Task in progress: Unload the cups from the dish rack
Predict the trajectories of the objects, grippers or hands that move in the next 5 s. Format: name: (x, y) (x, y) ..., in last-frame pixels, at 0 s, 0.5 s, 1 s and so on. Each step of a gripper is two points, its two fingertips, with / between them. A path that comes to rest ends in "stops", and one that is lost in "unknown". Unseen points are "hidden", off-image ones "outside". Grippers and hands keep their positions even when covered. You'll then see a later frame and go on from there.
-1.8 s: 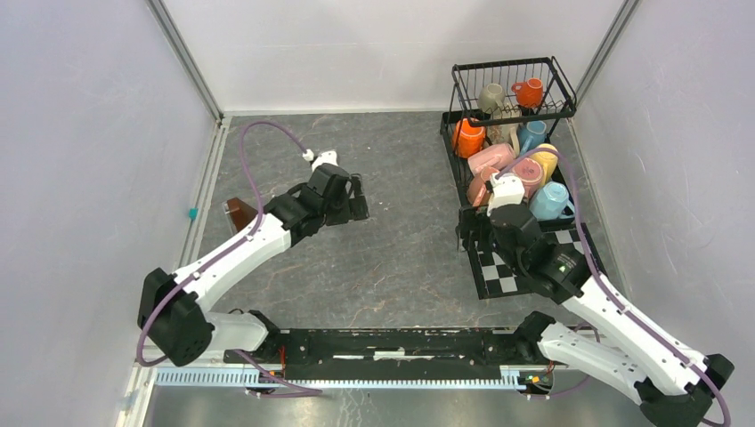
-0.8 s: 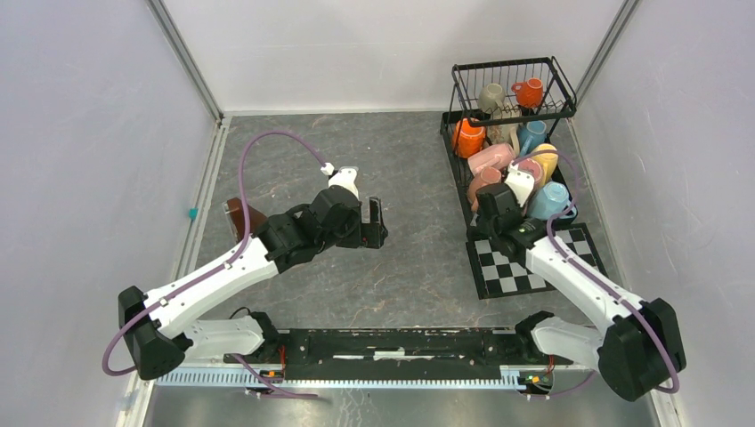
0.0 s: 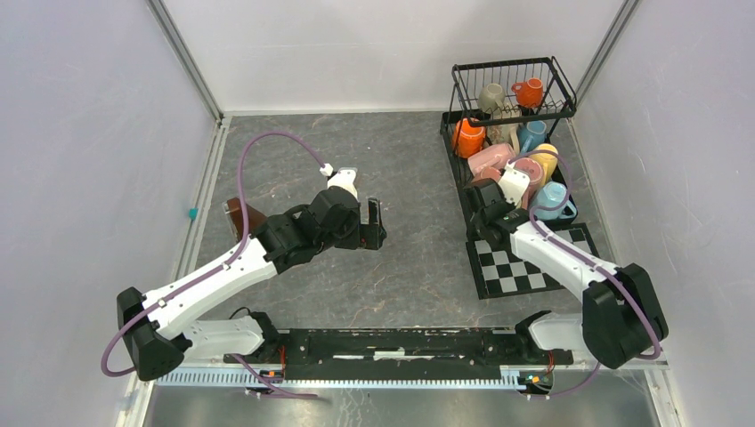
pale yellow-green mug: (507, 202) (507, 202) (511, 201) (515, 198) (505, 190) (481, 178) (460, 164) (446, 152) (438, 149) (443, 147) (448, 144)
robot's left gripper: (351, 231)/(384, 233) (351, 231)/(384, 233) (351, 231)/(384, 234) (361, 232)/(394, 233) (374, 233)/(404, 230) (386, 223)/(403, 204) (405, 196)/(406, 169) (415, 178)/(410, 150) (429, 160)/(418, 137) (429, 141)/(418, 129) (433, 133)/(431, 131)
robot's right gripper: (486, 213)/(495, 218) (487, 212)/(492, 215) (490, 209)/(490, 209) (494, 208)/(494, 208) (486, 204)/(486, 205) (462, 193)/(463, 193) (441, 170)/(441, 170) (438, 162)/(438, 162) (434, 157)/(434, 157) (445, 154)/(444, 153) (447, 153)/(446, 153)

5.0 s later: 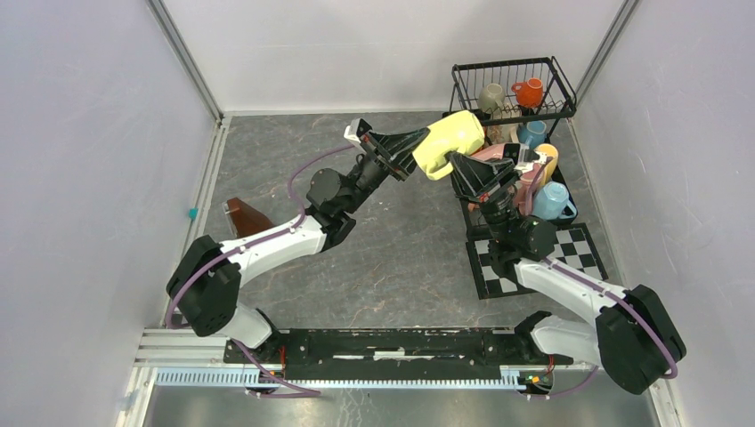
pale yellow-green mug: (448, 144) (449, 143) (434, 150) (406, 164) (366, 186) (328, 204) stops
robot's left gripper: (433, 133)/(432, 131) (434, 132)/(432, 130) (429, 131)/(427, 129) (400, 158)/(400, 156) (370, 196)/(372, 196) (341, 196)/(343, 196) (337, 195)/(339, 195) (338, 196)/(341, 196) (326, 190)/(354, 190) (337, 184)/(370, 186) (351, 204)/(383, 212)
robot's right gripper: (447, 153)/(446, 153) (458, 162)/(441, 158) (450, 187)/(439, 181) (439, 210)/(458, 205) (456, 223)/(487, 220) (462, 237)/(495, 233) (461, 237)/(495, 232) (461, 237)/(494, 232) (461, 238)/(494, 233) (468, 234)/(503, 231) (466, 215)/(502, 218)

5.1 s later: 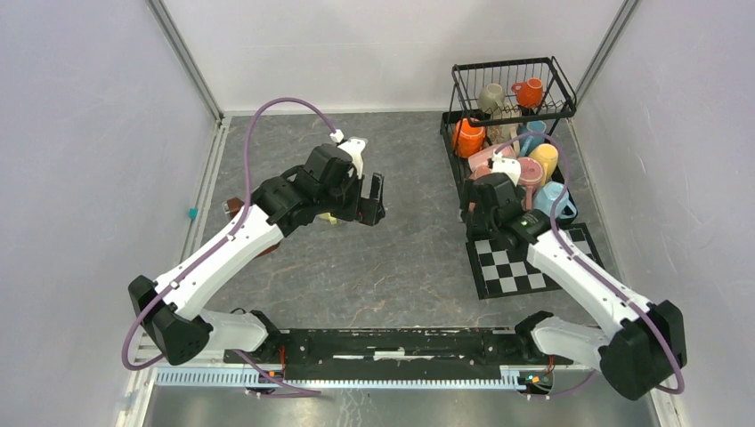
salmon mug with flower print: (481, 186) (481, 186) (481, 186) (481, 186) (482, 187) (483, 188) (486, 190) (481, 183) (447, 175) (423, 171) (412, 168)
robot's left gripper: (350, 205)/(383, 213) (355, 208)/(387, 216) (357, 207)/(388, 215) (358, 208)/(389, 217) (359, 209)/(390, 218) (366, 212)/(397, 217) (378, 211)/(406, 209) (385, 203)/(409, 195) (389, 192)/(404, 178) (397, 179)/(400, 161) (400, 164)/(396, 153)
robot's right gripper: (466, 208)/(500, 212) (468, 200)/(491, 205) (471, 194)/(486, 198) (477, 203)/(488, 206) (474, 204)/(481, 205) (479, 207)/(484, 208) (486, 206)/(490, 206) (483, 202)/(488, 203) (442, 199)/(446, 199) (417, 194)/(420, 194) (408, 193)/(409, 193)

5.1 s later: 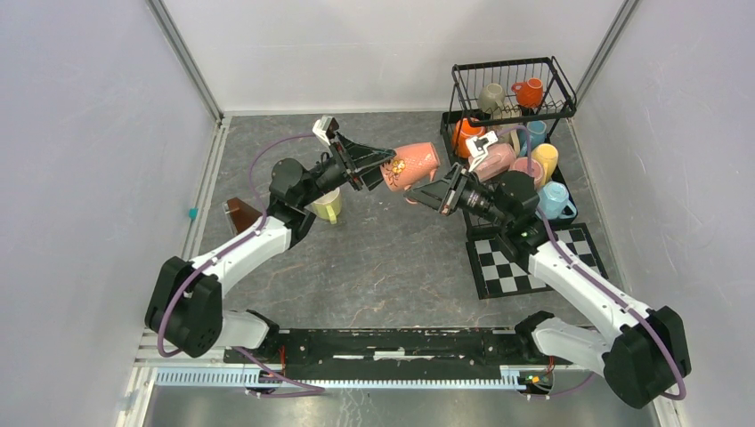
salmon mug with flower print: (410, 168) (410, 167) (411, 169) (407, 174) (387, 181) (369, 195) (365, 197) (361, 199) stops
robot's left gripper: (400, 163)/(396, 153) (402, 161)/(400, 158) (406, 164)/(405, 162) (408, 165)/(408, 163) (391, 168)/(393, 167) (383, 191)/(386, 191) (381, 196)/(384, 196) (375, 197)/(377, 197) (373, 199)/(376, 199) (370, 200)/(377, 200) (362, 193)/(390, 197)
robot's right gripper: (405, 193)/(407, 193) (402, 193)/(403, 192) (402, 198)/(409, 194) (419, 201)/(440, 194) (441, 199)/(471, 193) (451, 201)/(483, 196) stops

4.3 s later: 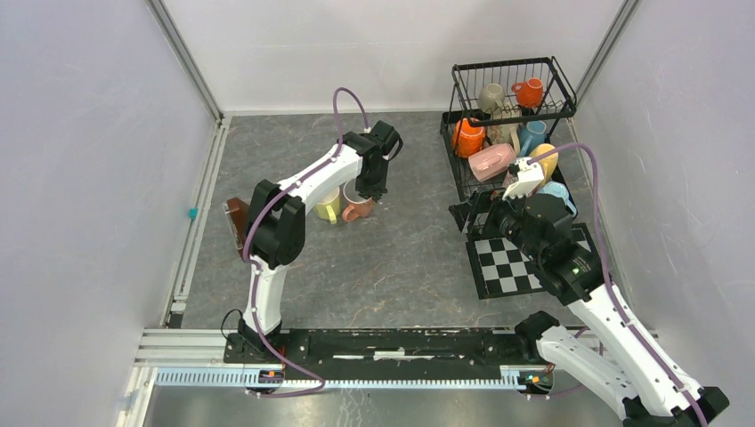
light pink faceted mug: (492, 159) (492, 159) (492, 159) (492, 159) (492, 159) (492, 159) (492, 159) (492, 159) (491, 159) (488, 167) (488, 178)
robot's left gripper: (373, 200)/(376, 201) (363, 197)/(384, 200) (367, 174)/(399, 177) (366, 181)/(396, 185) (358, 191)/(387, 198) (354, 191)/(382, 199) (354, 192)/(381, 200) (353, 194)/(381, 201) (351, 196)/(380, 204) (352, 197)/(380, 205) (357, 207)/(384, 210)
robot's right gripper: (451, 206)/(483, 201) (449, 207)/(481, 202) (450, 206)/(482, 202) (464, 202)/(500, 202) (476, 180)/(506, 192) (484, 162)/(499, 177) (481, 154)/(493, 168) (479, 161)/(489, 172) (482, 164)/(485, 167) (479, 171)/(482, 173) (479, 184)/(482, 186)

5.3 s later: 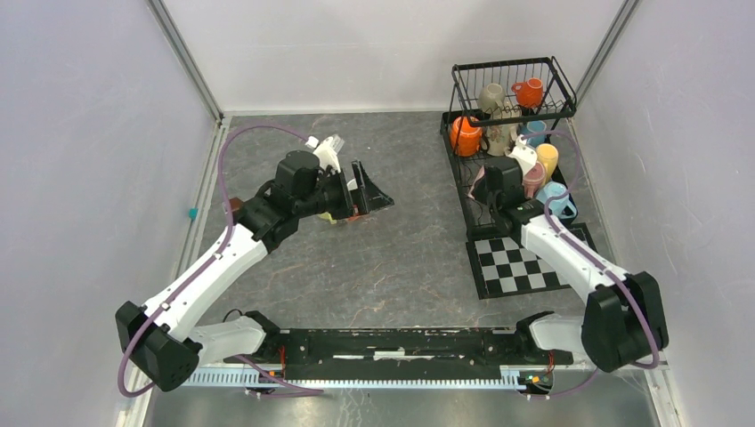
light pink faceted mug: (488, 184) (482, 178) (473, 170) (465, 163) (460, 153) (449, 146) (439, 139) (431, 139) (429, 137) stops
robot's left gripper: (368, 207)/(392, 202) (397, 197)/(409, 177) (416, 181)/(412, 149) (428, 181)/(420, 148) (419, 185)/(418, 155) (399, 175)/(421, 171) (401, 167)/(422, 177) (400, 146)/(422, 155) (405, 140)/(421, 145) (416, 145)/(416, 145) (408, 146)/(408, 146)
robot's right gripper: (480, 182)/(484, 184) (476, 179)/(479, 180) (464, 165)/(467, 167) (455, 158)/(457, 159) (452, 146)/(454, 148) (440, 133)/(442, 135) (433, 121)/(434, 124) (427, 122)/(428, 125) (421, 121)/(423, 124) (416, 119)/(417, 121) (416, 118)/(420, 127)

